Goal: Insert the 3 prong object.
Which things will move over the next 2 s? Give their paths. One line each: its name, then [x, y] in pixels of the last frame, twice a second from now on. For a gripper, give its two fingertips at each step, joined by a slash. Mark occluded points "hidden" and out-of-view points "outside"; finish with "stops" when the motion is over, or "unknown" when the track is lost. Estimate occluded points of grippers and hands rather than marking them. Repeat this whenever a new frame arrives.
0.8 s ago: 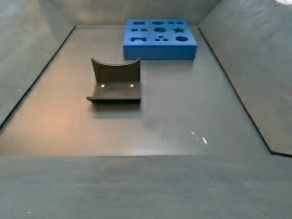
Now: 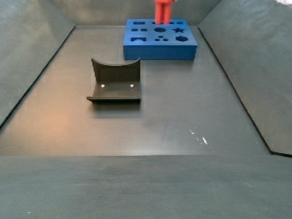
red three-prong peg: [164, 4] [164, 14] [162, 22] [161, 30] [163, 35]
robot gripper: outside outside [152, 21]/[173, 22] [151, 29]/[172, 30] [153, 35]/[174, 35]

